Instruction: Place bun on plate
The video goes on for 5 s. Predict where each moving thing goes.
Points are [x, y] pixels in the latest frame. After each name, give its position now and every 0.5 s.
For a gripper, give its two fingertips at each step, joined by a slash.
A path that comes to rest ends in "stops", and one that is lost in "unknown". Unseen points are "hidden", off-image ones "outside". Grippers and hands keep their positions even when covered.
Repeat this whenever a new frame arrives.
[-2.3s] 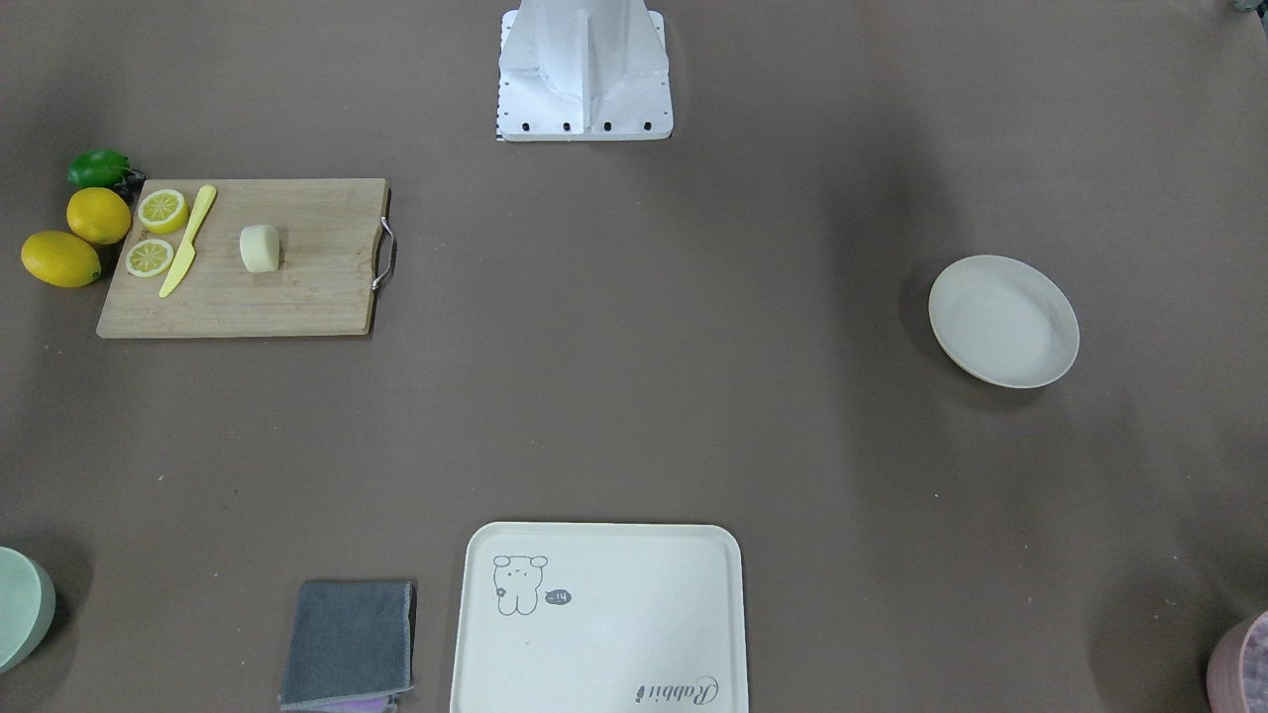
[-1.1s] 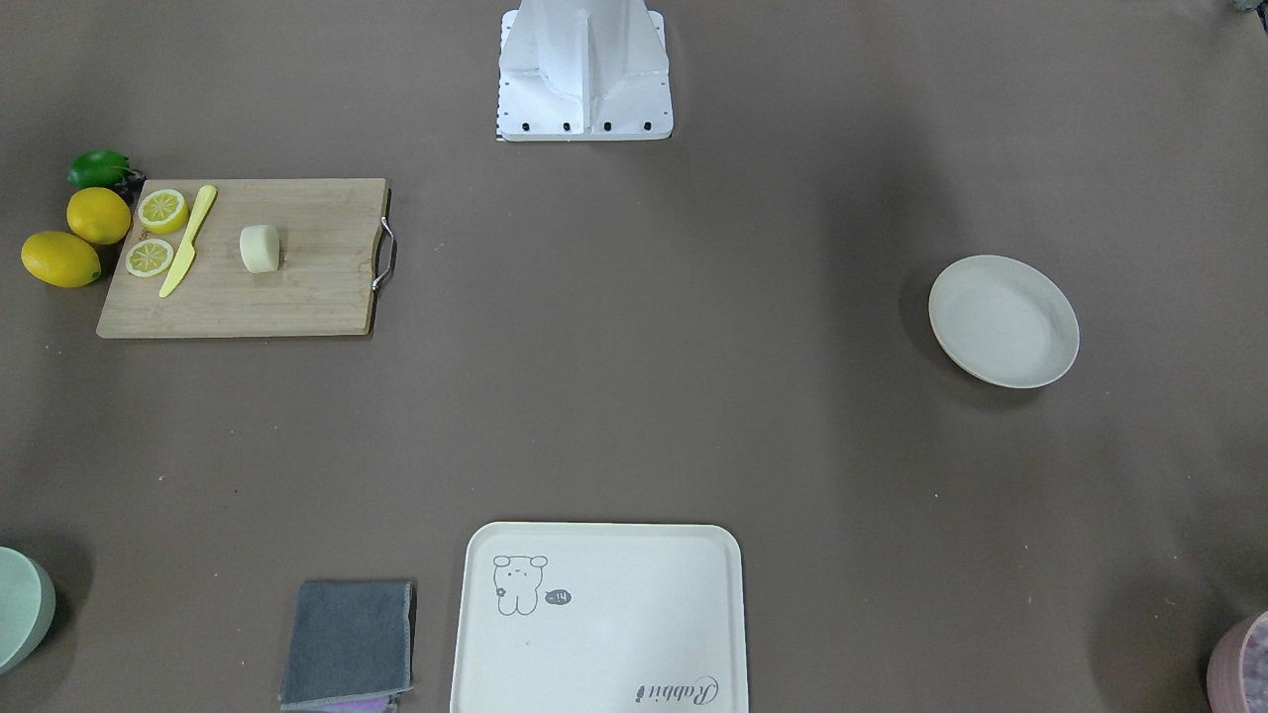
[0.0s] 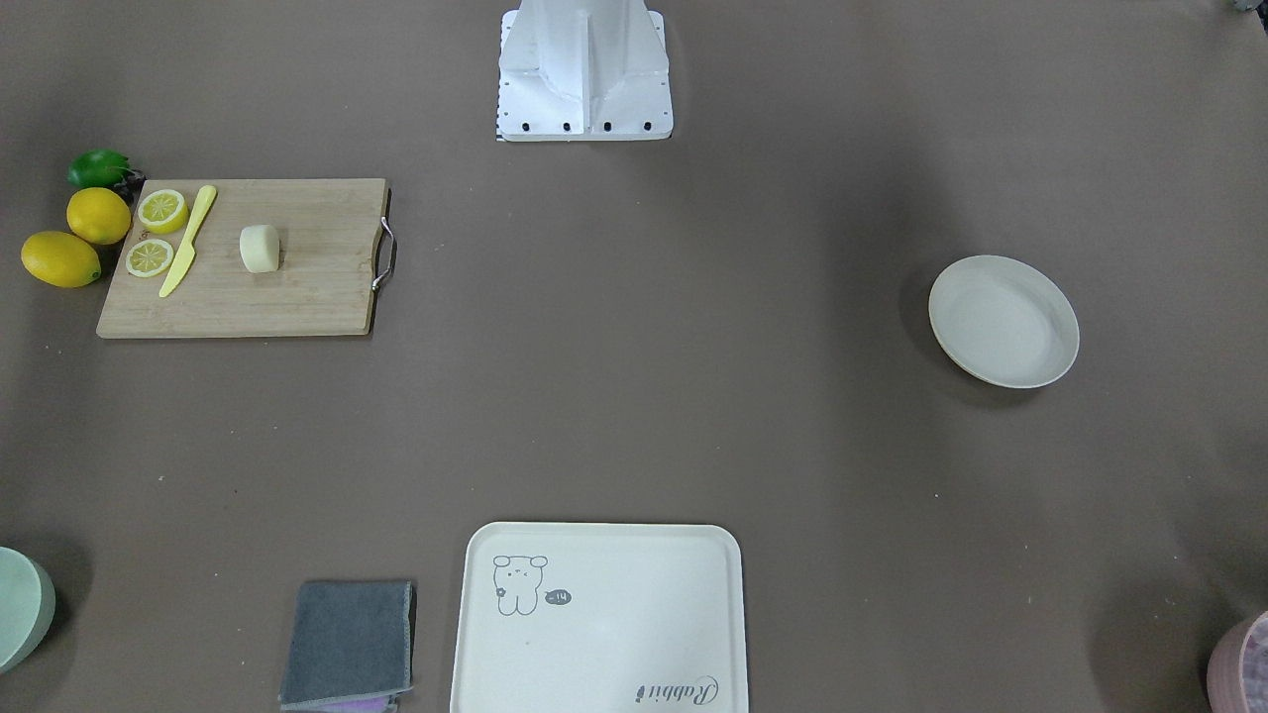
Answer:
round white plate: [1005, 321] [1005, 321] [1005, 321] [1005, 321] [1005, 321] [1005, 321] [970, 322] [912, 325] [814, 320] [712, 315] [618, 311]
robot's left gripper: outside outside [1264, 318]/[1194, 304] [1166, 331]/[1109, 318] [1113, 329]/[1064, 315] [1080, 326]/[1058, 320] [1061, 323]/[1059, 322] [992, 325]/[991, 325] [826, 329]/[824, 328] [700, 296]/[698, 296] [705, 295]/[674, 292]
robot's right gripper: outside outside [48, 274]/outside [127, 266]/[53, 271] [176, 259]/[104, 263] [181, 256]/[109, 261] [181, 255]/[109, 260] [183, 255]/[110, 260] [192, 257]/[120, 262] [241, 259]/[171, 263] [281, 258]/[212, 260]

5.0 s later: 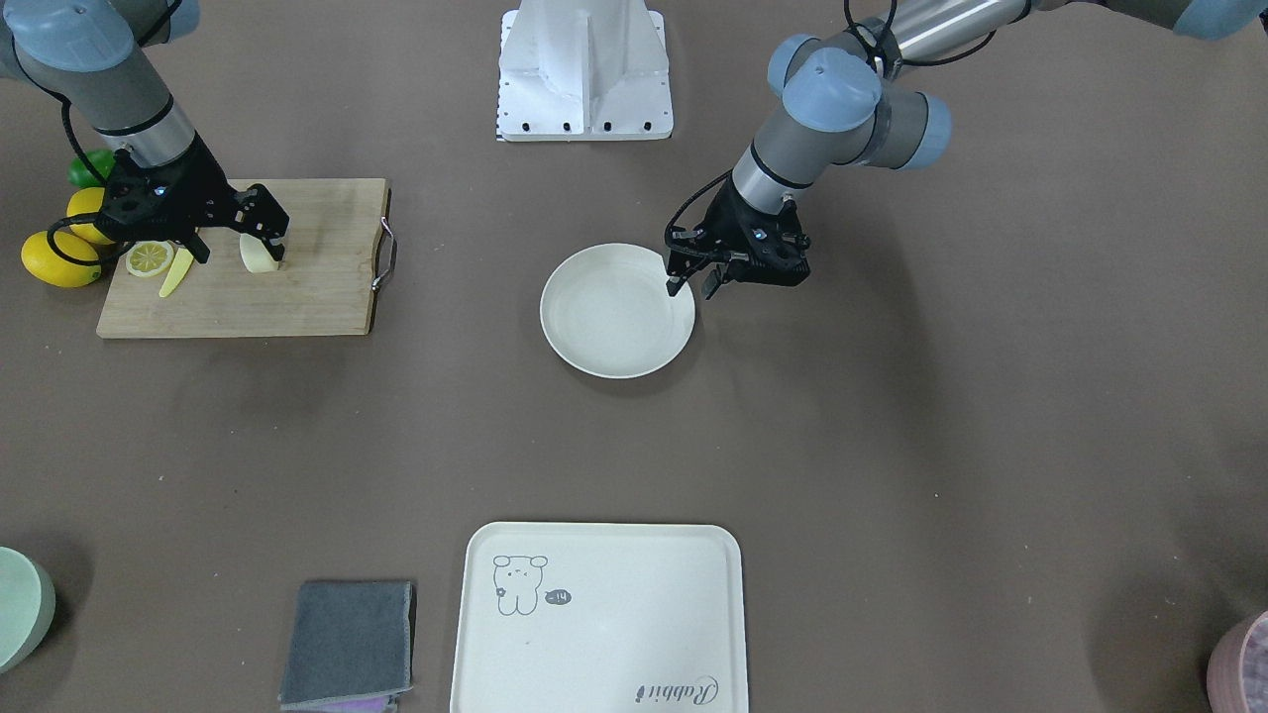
pale steamed bun: [260, 248] [263, 248] [266, 249] [330, 260] [416, 274] [478, 281] [540, 289] [591, 296] stops
robot's left gripper: [701, 295]/[673, 292] [788, 309]/[725, 305] [985, 347]/[912, 340] outside/[1263, 340] outside outside outside outside outside outside outside
robot's right gripper: [279, 258]/[210, 260] [294, 251]/[226, 255] [285, 254]/[255, 256] [313, 264]/[305, 265] [425, 276]/[418, 276] [526, 266]/[520, 266] [611, 281]/[592, 280] [644, 278]/[577, 277] [648, 280]/[579, 279] [569, 334]/[492, 333] [374, 363]/[287, 367]

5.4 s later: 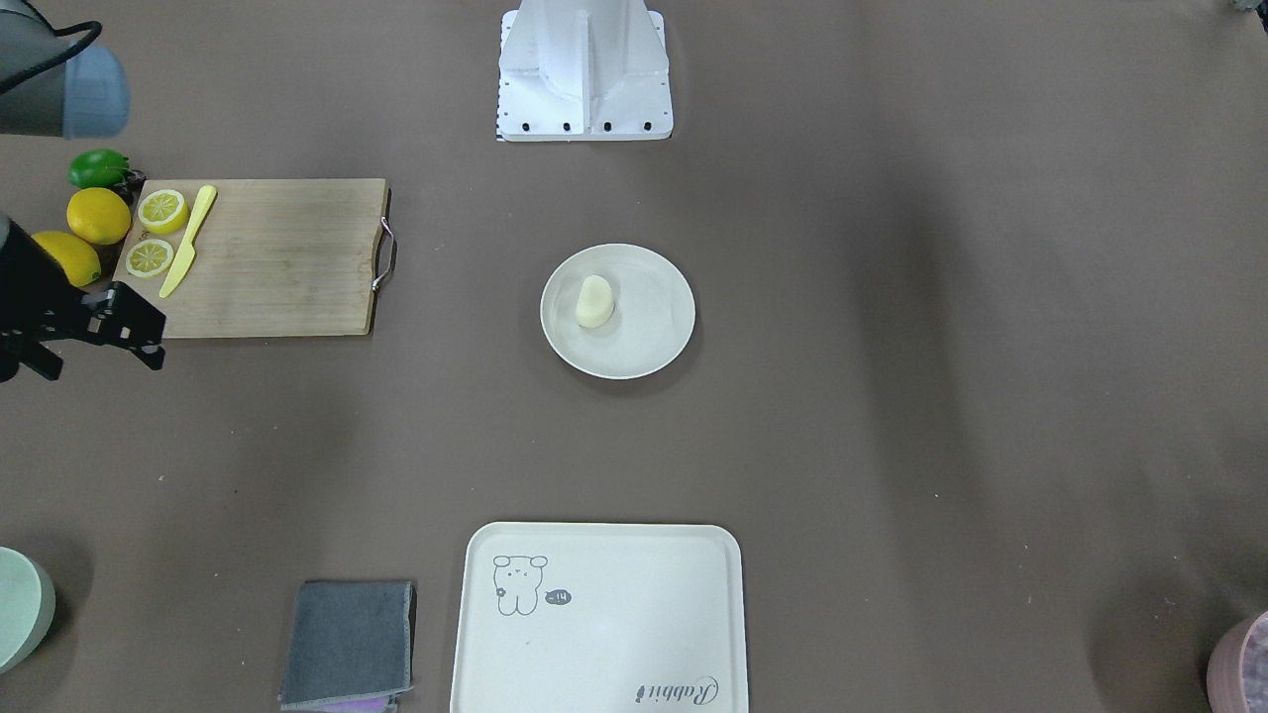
robot's right gripper: [162, 362]/[67, 371] outside outside outside outside outside stops

